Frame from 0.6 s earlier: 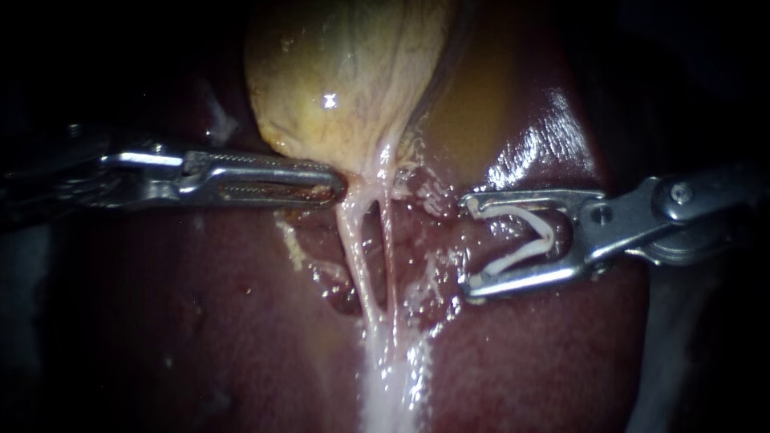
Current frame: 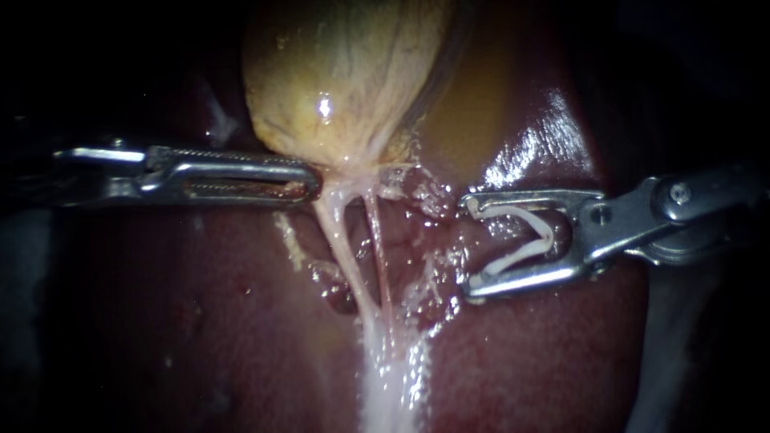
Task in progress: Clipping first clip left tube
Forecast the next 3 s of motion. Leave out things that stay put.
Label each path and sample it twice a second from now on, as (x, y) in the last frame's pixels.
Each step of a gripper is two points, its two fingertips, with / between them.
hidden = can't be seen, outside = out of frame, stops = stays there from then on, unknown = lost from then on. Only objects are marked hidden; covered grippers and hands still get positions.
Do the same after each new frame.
white surgical clip: (516, 241) (476, 255) (436, 270) (399, 286) (369, 312) (348, 324) (349, 316)
right gripper: (462, 202)/(464, 292) (424, 218)/(424, 306) (387, 234)/(383, 320) (354, 253)/(349, 333) (329, 281)/(318, 358) (302, 299)/(302, 368) (303, 308)/(302, 340)

